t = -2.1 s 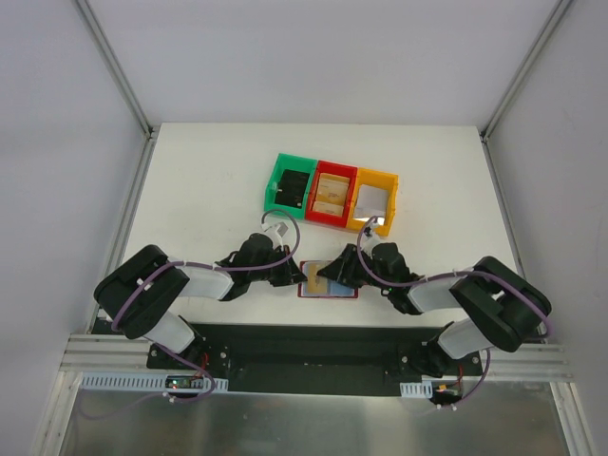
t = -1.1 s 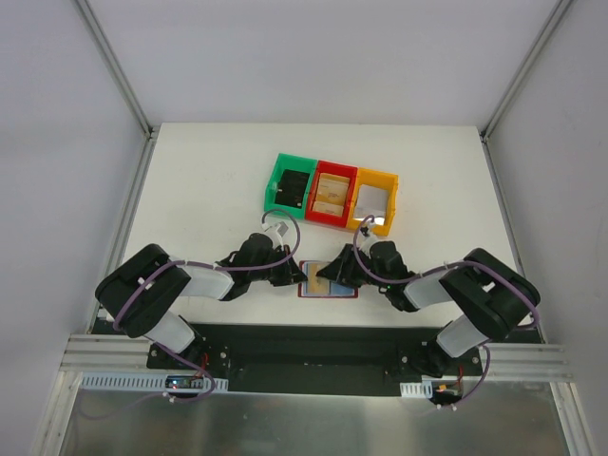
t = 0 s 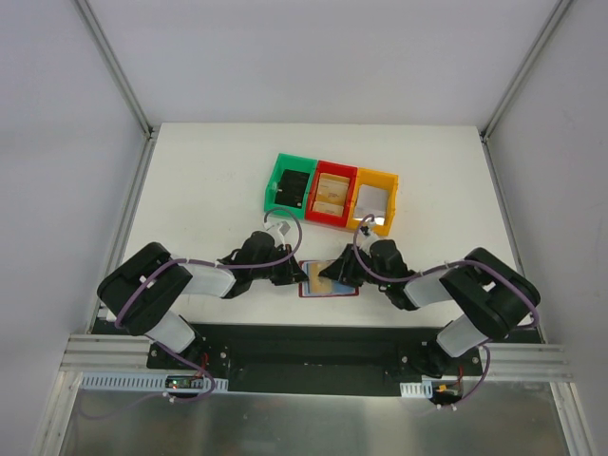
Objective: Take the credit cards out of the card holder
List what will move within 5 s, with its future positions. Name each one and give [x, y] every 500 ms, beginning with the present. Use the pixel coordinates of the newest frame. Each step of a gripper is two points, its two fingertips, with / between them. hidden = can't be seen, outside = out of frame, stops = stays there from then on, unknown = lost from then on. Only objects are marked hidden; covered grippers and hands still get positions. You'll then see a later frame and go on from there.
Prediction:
red card holder: [330, 278] [330, 278] [330, 278] [323, 283] [317, 289] [315, 288] [320, 289] [323, 289] [324, 284] [325, 280] [326, 277]
gold credit card: [321, 278] [320, 278] [319, 277] [314, 281] [308, 284] [305, 284] [309, 285] [311, 285] [312, 282] [313, 279] [313, 277]
robot's left gripper: [309, 277]/[309, 277] [309, 278]/[309, 278] [309, 278]/[309, 278] [302, 279]/[308, 279] [292, 280]/[298, 280] [289, 281]/[293, 281] [297, 280]/[297, 280] [299, 282]/[299, 282] stops

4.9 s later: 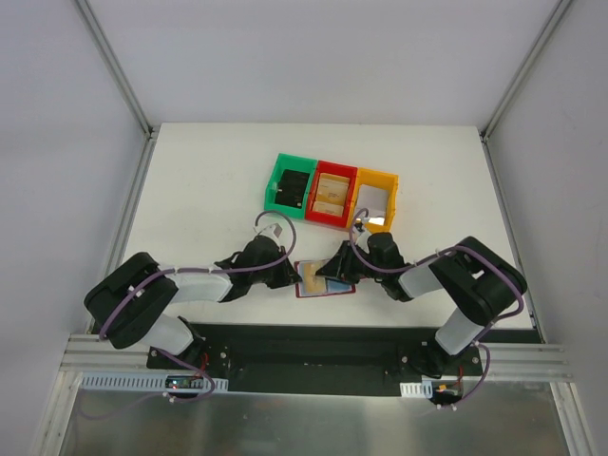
robot's right gripper: [315, 272]/[319, 275] [315, 269]/[320, 271] [311, 263]/[315, 265] [303, 278]/[305, 279] [305, 278]/[309, 279] [311, 287]/[317, 287] [312, 284]/[318, 285] [309, 283]/[315, 284] [311, 281]/[316, 282] [315, 281]/[319, 282] [318, 280]/[322, 281]

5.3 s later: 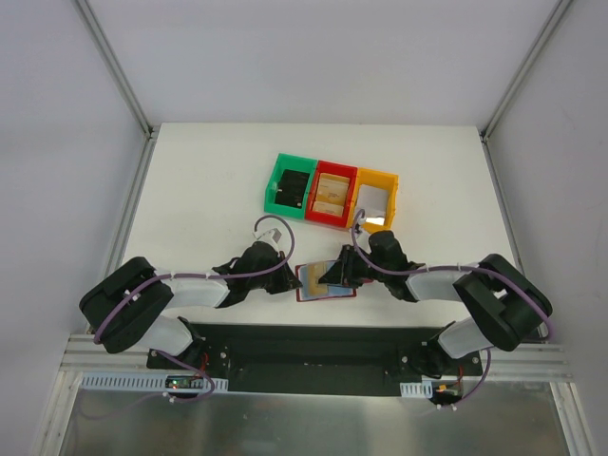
gold credit card: [317, 279] [317, 278] [319, 278] [320, 278] [321, 278] [323, 277] [327, 276] [334, 276] [345, 262] [348, 259] [336, 278]
robot's left gripper: [302, 284]/[302, 284] [301, 284]/[301, 284] [301, 284]/[301, 284] [301, 284]/[301, 284] [301, 284]/[301, 284] [301, 284]/[301, 284] [300, 284]/[300, 284] [295, 283]/[304, 281] [283, 278]/[309, 276] [284, 256]/[308, 258] [306, 258]/[313, 273]
robot's right gripper: [319, 280]/[322, 281] [321, 279]/[322, 279] [323, 279]/[324, 279] [325, 279]/[326, 279] [326, 280]/[326, 280] [330, 277]/[330, 277] [335, 277]/[335, 277] [340, 280]/[340, 280] [353, 268]/[353, 268] [358, 260]/[358, 260] [347, 277]/[347, 277]

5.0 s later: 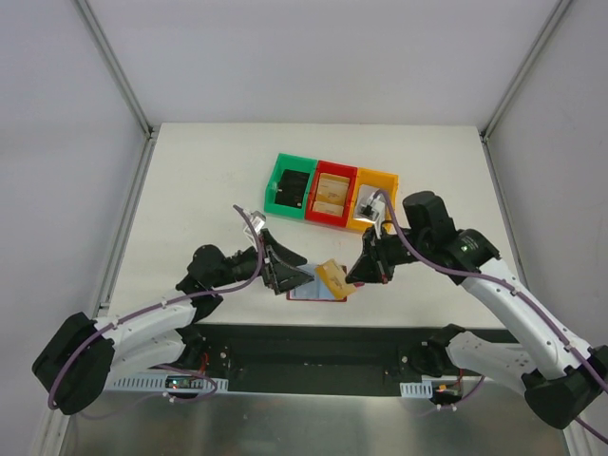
gold credit card: [335, 279] [332, 289] [332, 289] [332, 286] [331, 284] [330, 283] [330, 282] [330, 282] [329, 283] [345, 232] [338, 191]
robot's left gripper: [307, 259]/[313, 275] [317, 267]/[315, 281] [317, 277]/[317, 278] [316, 277]/[316, 277] [316, 276]/[316, 276] [313, 275]/[313, 275] [313, 275]/[313, 275] [313, 275]/[313, 275] [314, 269]/[313, 277] [284, 246]/[286, 260] [269, 251]/[278, 257]
robot's right gripper: [346, 279]/[346, 279] [341, 287]/[341, 287] [341, 288]/[341, 288] [337, 282]/[339, 278] [334, 276]/[337, 271] [335, 274]/[338, 270] [333, 274]/[335, 272] [333, 276]/[333, 275] [333, 277]/[333, 277] [350, 228]/[350, 228] [341, 189]/[341, 189]

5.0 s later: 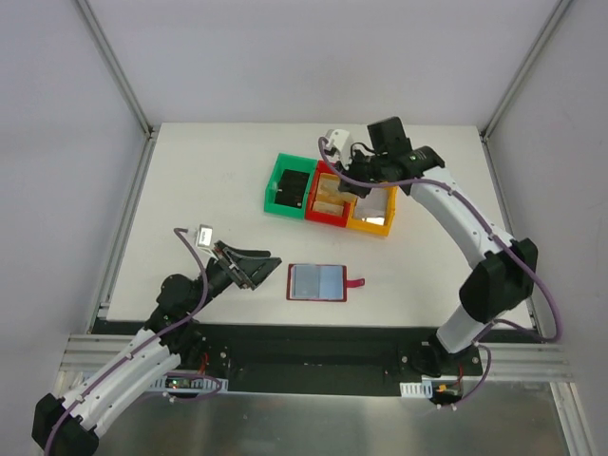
robot's left gripper: [269, 251]/[278, 257] [266, 255]/[278, 262] [265, 256]/[278, 262] [264, 257]/[279, 262] [264, 257]/[279, 261] [265, 257]/[280, 261] [265, 257]/[280, 261] [265, 256]/[280, 260] [263, 258]/[281, 258] [263, 269]/[283, 262] [266, 275]/[281, 270]
robot's right gripper: [341, 188]/[341, 188] [338, 189]/[338, 189] [333, 187]/[333, 187] [332, 193]/[332, 193] [332, 195]/[332, 195] [334, 193]/[334, 193] [336, 193]/[337, 189] [335, 185]/[338, 181] [319, 188]/[324, 179] [324, 262]/[348, 247] [309, 278]/[331, 264]

